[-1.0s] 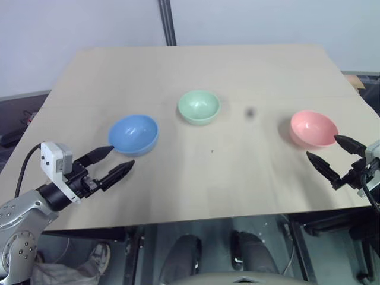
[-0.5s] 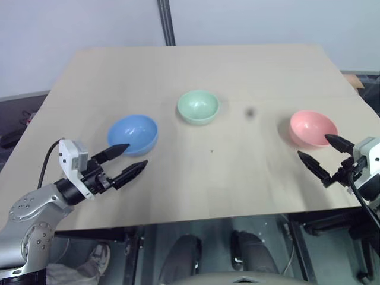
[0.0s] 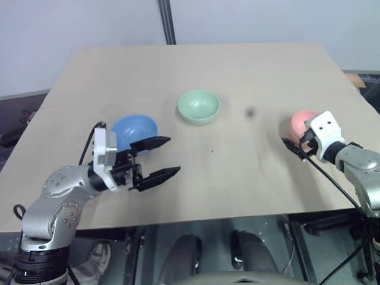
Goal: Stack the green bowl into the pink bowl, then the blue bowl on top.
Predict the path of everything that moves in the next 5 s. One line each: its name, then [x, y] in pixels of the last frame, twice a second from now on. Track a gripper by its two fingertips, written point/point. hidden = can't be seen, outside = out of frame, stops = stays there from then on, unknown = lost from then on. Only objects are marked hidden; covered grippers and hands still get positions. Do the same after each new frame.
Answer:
pink bowl: [313, 129] [318, 122] [250, 141] [250, 141] [250, 141] [250, 141] [248, 141] [247, 141] [250, 141] stops
green bowl: [199, 107] [199, 107] [199, 107] [199, 107] [205, 100] [237, 87] [244, 120] [247, 138] [250, 137] stops
blue bowl: [133, 135] [133, 135] [133, 135] [133, 135] [133, 135] [133, 135] [133, 135] [133, 134] [134, 132] [134, 127] [182, 112]
left gripper: [171, 138]/[180, 167] [174, 135]/[186, 162] [163, 122]/[183, 140] [186, 103]/[197, 122] [211, 108]/[213, 119] [236, 107]/[240, 116] [216, 104]/[220, 124] [177, 111]/[185, 134] [146, 133]/[153, 152] [145, 135]/[151, 148] [187, 127]/[192, 136]
right gripper: [281, 138]/[305, 126] [293, 135]/[303, 130] [233, 164]/[240, 151] [231, 150]/[248, 126] [248, 140]/[273, 121] [268, 154]/[293, 135] [260, 159]/[283, 134] [246, 160]/[263, 131] [239, 156]/[249, 125] [239, 154]/[249, 122] [248, 154]/[262, 125]

